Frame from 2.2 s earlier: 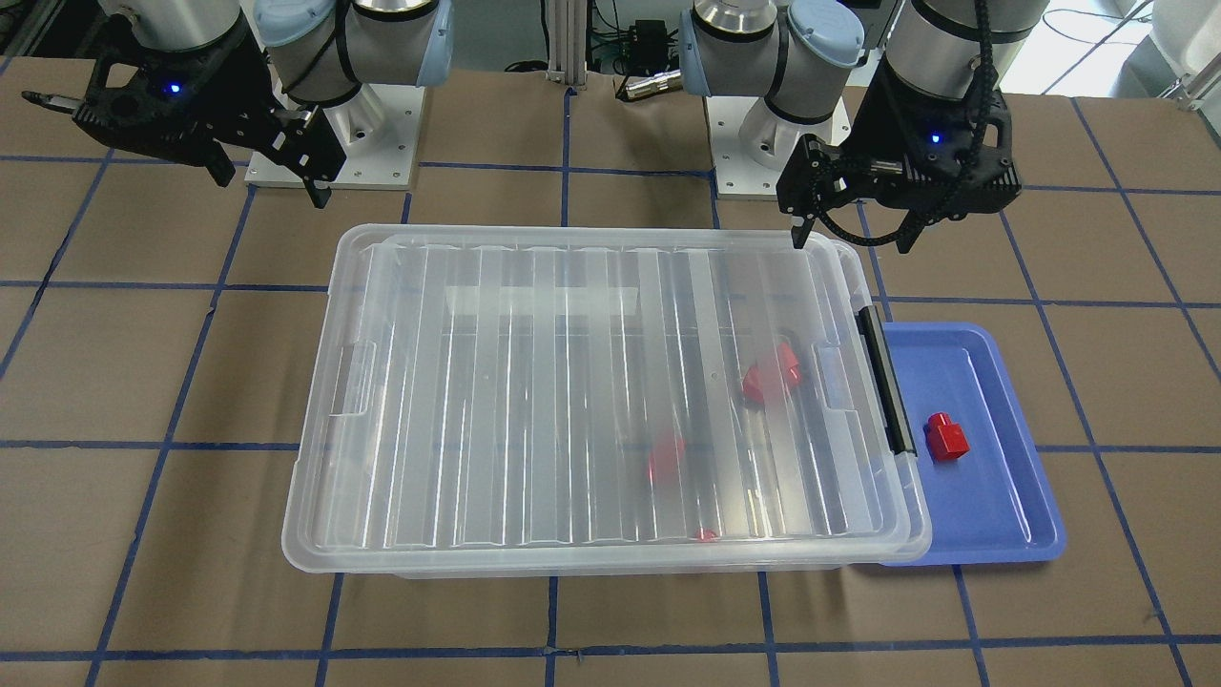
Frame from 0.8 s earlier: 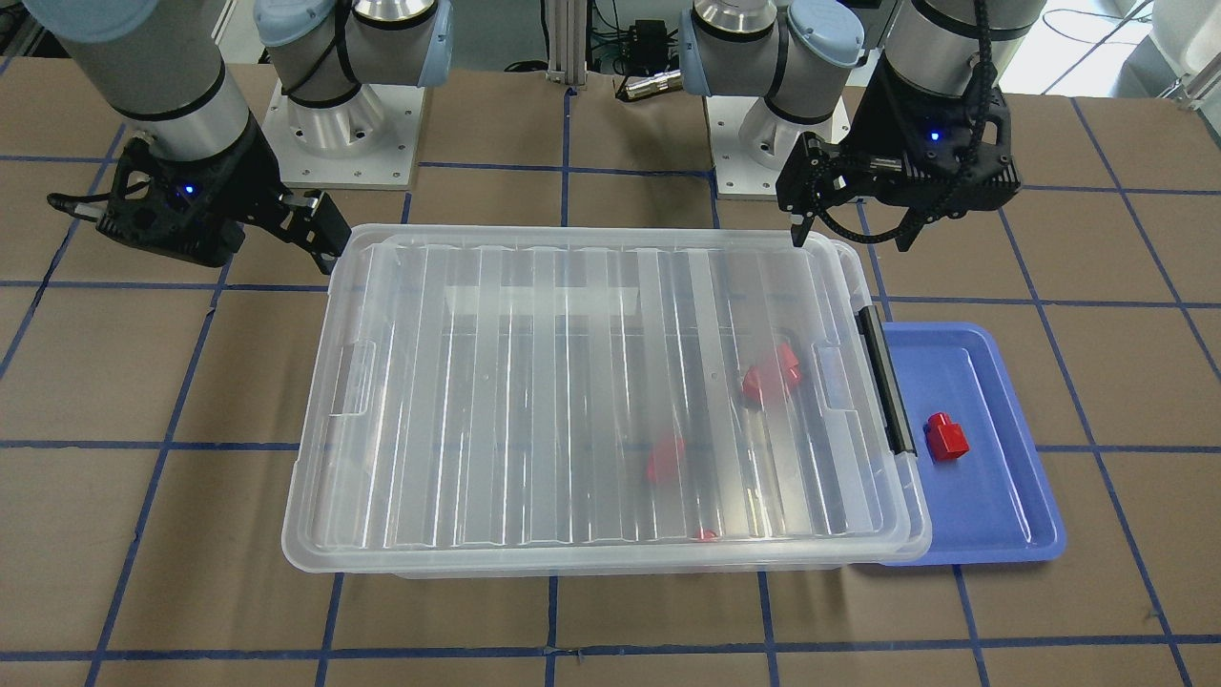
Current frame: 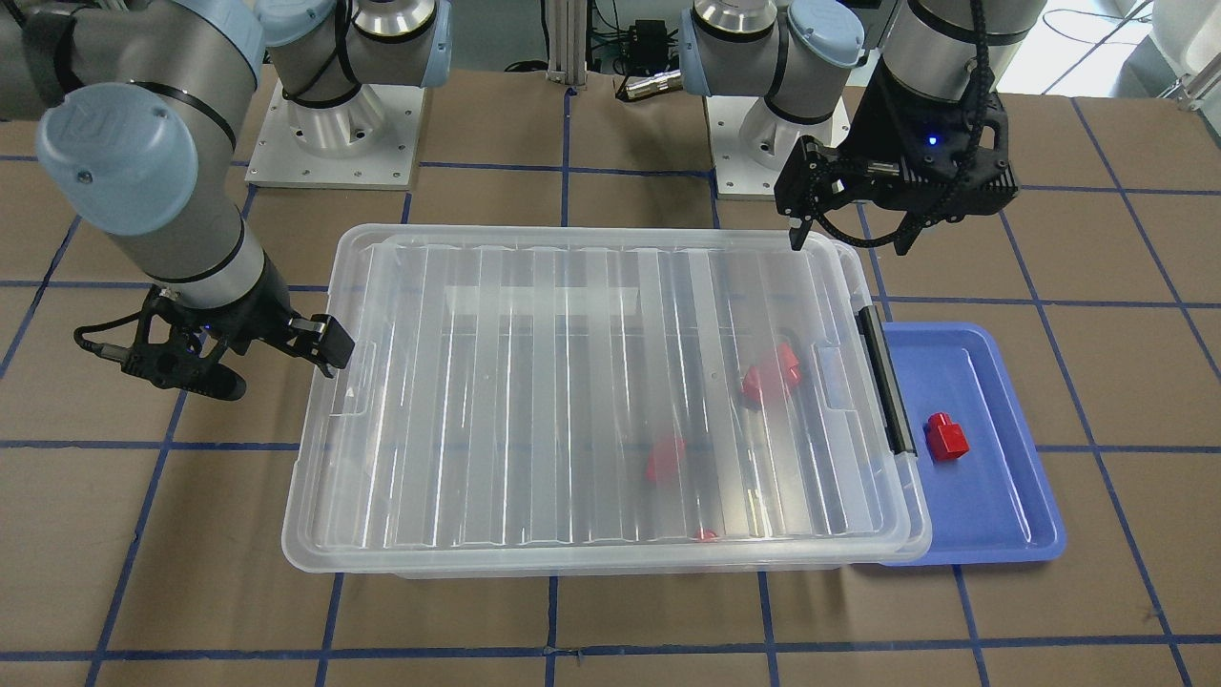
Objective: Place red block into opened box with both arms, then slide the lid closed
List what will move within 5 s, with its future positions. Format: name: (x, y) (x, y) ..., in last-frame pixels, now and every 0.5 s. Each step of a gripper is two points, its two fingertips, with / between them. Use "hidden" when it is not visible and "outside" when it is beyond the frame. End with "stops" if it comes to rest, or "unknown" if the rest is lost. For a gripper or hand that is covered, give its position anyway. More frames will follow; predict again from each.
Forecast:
clear plastic lid: (597, 391) (597, 391) (567, 391) (533, 391) (497, 391) (446, 389) (410, 387) (391, 386) stops
robot's left gripper: (892, 250)/(798, 246) (892, 252)/(798, 247) (890, 255)/(796, 250) (891, 263)/(797, 258) (897, 286)/(805, 283) (966, 301)/(882, 309) (1042, 340)/(965, 347) (1074, 383)/(999, 384) (1043, 418)/(975, 417) (992, 439)/(930, 438) (969, 439)/(921, 440)
robot's right gripper: (329, 365)/(248, 344) (332, 377)/(252, 357) (325, 384)/(246, 363) (291, 385)/(208, 366) (235, 382)/(148, 366) (180, 376)/(90, 365) (151, 370)/(57, 361) (125, 365)/(30, 357) (120, 356)/(24, 347) (123, 330)/(23, 321) (142, 316)/(46, 311)

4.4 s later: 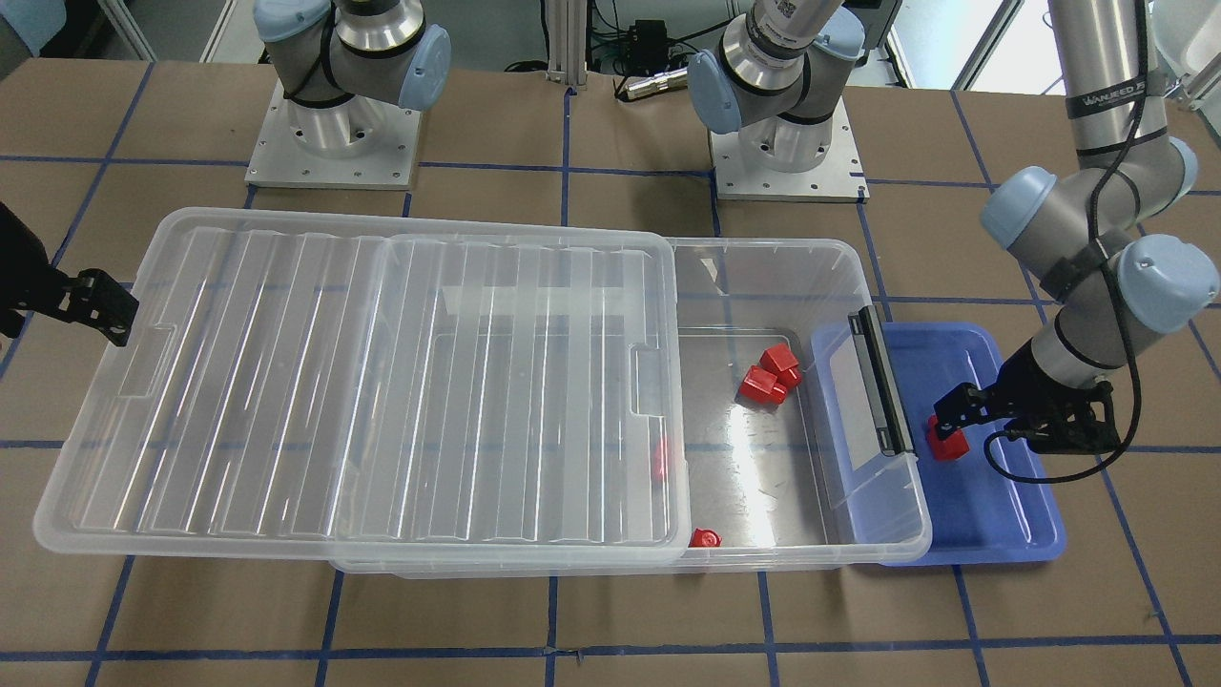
red block: (946, 437) (965, 434) (984, 431) (1003, 428) (929, 423) (853, 418) (789, 416) (779, 425) (768, 434) (759, 441) (758, 441)
robot's left gripper: (999, 436)/(936, 436) (973, 440)/(920, 441) (973, 440)/(951, 441) (1002, 428)/(977, 429) (955, 396)/(924, 396) (825, 390)/(796, 392) (794, 412)/(767, 414) (778, 421)/(753, 423) (774, 426)/(749, 427) (813, 421)/(742, 426) (849, 355)/(768, 359)
robot's right gripper: (121, 334)/(21, 325) (141, 316)/(45, 311) (131, 314)/(35, 308) (108, 299)/(6, 289) (100, 291)/outside stops

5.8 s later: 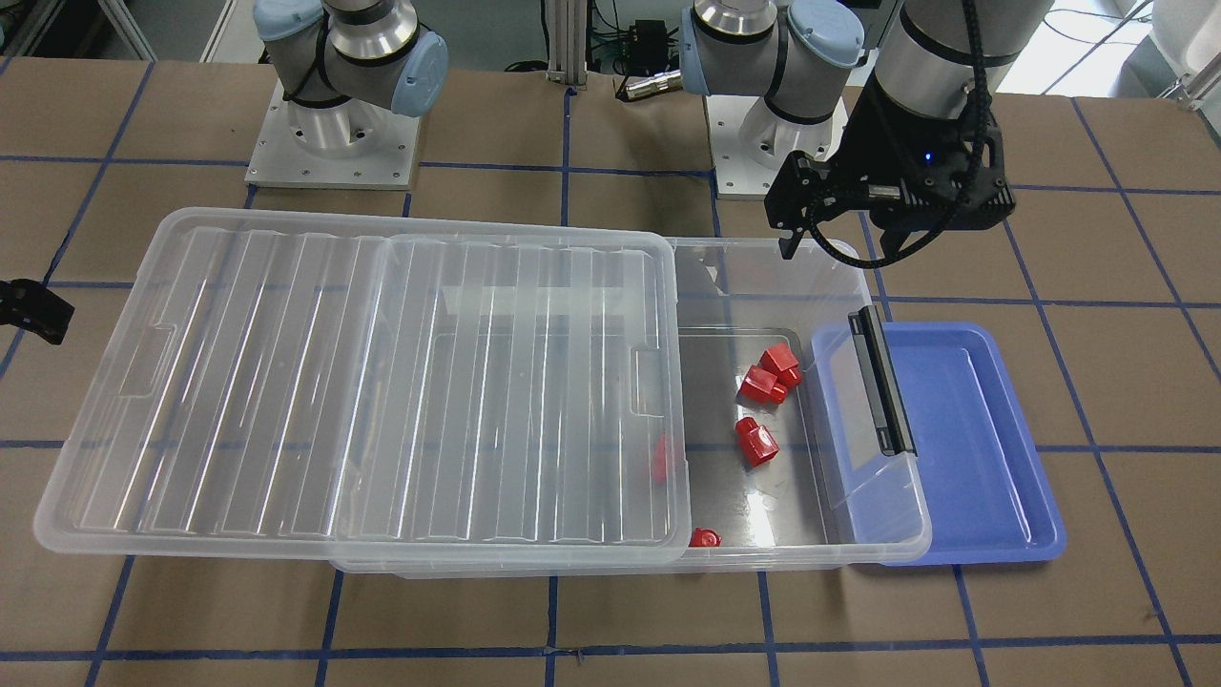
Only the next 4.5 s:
clear plastic lid: (387, 385) (387, 385) (388, 385) (447, 389) (517, 393) (551, 392) (580, 392) (597, 391) stops
robot's right gripper: (55, 333)/outside (86, 334)/outside (103, 333)/(11, 317) (148, 343)/(57, 329) (228, 354)/(140, 336) (280, 358)/(196, 338) (307, 355)/(224, 338) (293, 359)/(207, 341) (269, 304)/(173, 285) (314, 234)/(221, 222)

